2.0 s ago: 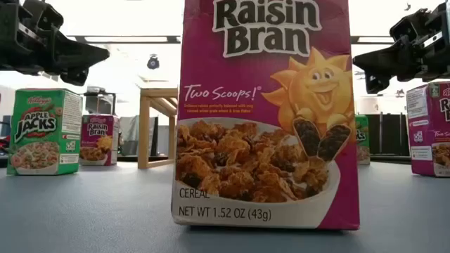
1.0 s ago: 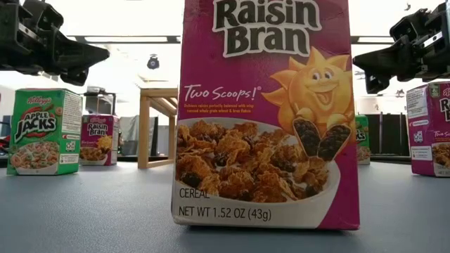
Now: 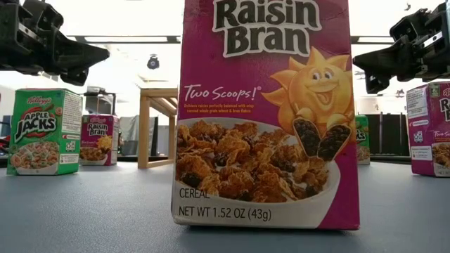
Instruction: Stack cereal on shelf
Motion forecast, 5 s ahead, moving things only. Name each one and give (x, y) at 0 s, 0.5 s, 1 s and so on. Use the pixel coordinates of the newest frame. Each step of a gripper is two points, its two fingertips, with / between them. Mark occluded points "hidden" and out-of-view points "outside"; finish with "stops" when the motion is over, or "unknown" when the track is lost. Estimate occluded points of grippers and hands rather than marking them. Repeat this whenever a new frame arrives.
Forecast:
robot's left gripper: (108, 55)/(108, 55) (108, 55)/(108, 55) (108, 55)/(108, 55) (108, 55)/(108, 55) (108, 55)/(108, 55) (108, 55)/(108, 55) (108, 55)/(108, 55) (108, 55)/(108, 55) (108, 49)/(108, 48) (108, 42)/(106, 33) (103, 51)/(101, 42)

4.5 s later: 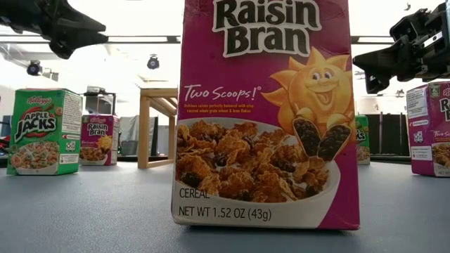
robot's left gripper: (108, 42)/(106, 33) (103, 51)/(101, 42) (95, 47)/(96, 44) (105, 38)/(104, 28) (110, 63)/(112, 60) (107, 81)/(108, 77) (111, 99)/(107, 100) (103, 106)/(97, 107) (97, 111)/(90, 113) (96, 121)/(91, 122) (99, 122)/(96, 123)

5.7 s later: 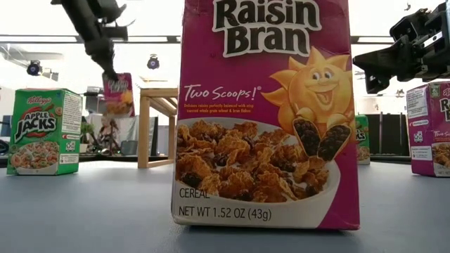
purple Raisin Bran box: (119, 96) (137, 82) (156, 69) (177, 69) (187, 74) (186, 79) (185, 80) (185, 82) stops
robot's left gripper: (116, 78)/(116, 78) (125, 60)/(125, 59) (149, 57)/(149, 56) (169, 58)/(169, 55) (181, 63)/(181, 60) (180, 67)/(179, 65) (181, 70)/(180, 68) (179, 72)/(178, 70) (183, 70)/(182, 68) (184, 66)/(183, 63) (174, 41)/(173, 38)

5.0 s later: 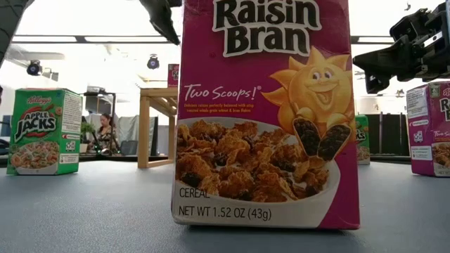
robot's left gripper: (174, 41)/(173, 38) (148, 29)/(146, 22) (123, 33)/(116, 22) (111, 47)/(101, 34) (135, 35)/(124, 23) (145, 21)/(135, 12) (155, 20)/(146, 9) (158, 26)/(149, 16) (156, 18)/(148, 9) (151, 26)/(141, 17) (147, 9)/outside
robot's right gripper: (354, 71)/(354, 71) (354, 71)/(354, 71) (354, 71)/(354, 71) (354, 71)/(354, 71) (354, 71)/(354, 71) (354, 71)/(354, 71) (351, 51)/(351, 51) (343, 49)/(343, 49) (337, 50)/(337, 50) (353, 67)/(353, 67) (379, 74)/(379, 74)

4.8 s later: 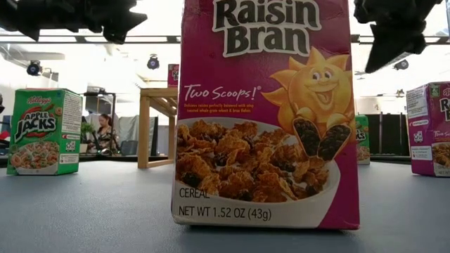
purple Raisin Bran box: (442, 129) (442, 129) (442, 129) (442, 129) (442, 129) (442, 126) (442, 119) (429, 72) hidden hidden hidden
robot's left gripper: (146, 15)/(136, 6) (149, 12)/(139, 2) (150, 21)/(140, 10) (147, 21)/(137, 10) (149, 24)/(139, 13) (150, 26)/(140, 15) (150, 26)/(140, 15) (150, 26)/(140, 15) (150, 21)/(141, 10) (145, 30)/(139, 20) (151, 23)/(145, 13)
robot's right gripper: (370, 73)/(370, 73) (384, 61)/(384, 65) (400, 53)/(391, 65) outside/(431, 69) (448, 71)/(427, 82) outside/(433, 97) outside/(440, 96) (406, 20)/(399, 28) outside outside (225, 17)/(226, 20)

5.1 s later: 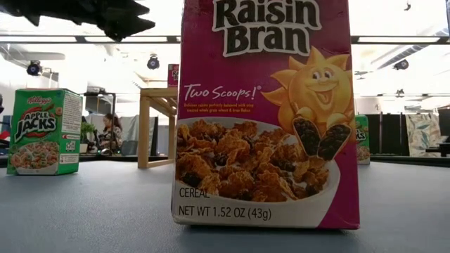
purple Raisin Bran box: hidden (202, 44) (200, 44) (196, 44) (192, 44) (183, 43) (172, 43) (176, 56) (179, 67) (181, 74) (181, 75)
robot's left gripper: (155, 26)/(150, 16) (181, 33)/(180, 25) (192, 41)/(192, 34) (190, 45)/(191, 43) (188, 46)/(189, 44) (165, 41)/(165, 38) (159, 55)/(159, 51) (164, 64)/(164, 61) (166, 75)/(167, 72) (169, 84)/(169, 81) (170, 88)/(169, 83)
robot's right gripper: (222, 22)/(222, 25) (216, 22)/(216, 26) (217, 23)/(217, 26) (217, 23)/(217, 27) (217, 15)/(216, 22) outside (259, 4)/(255, 15) (275, 3)/(270, 15) stops

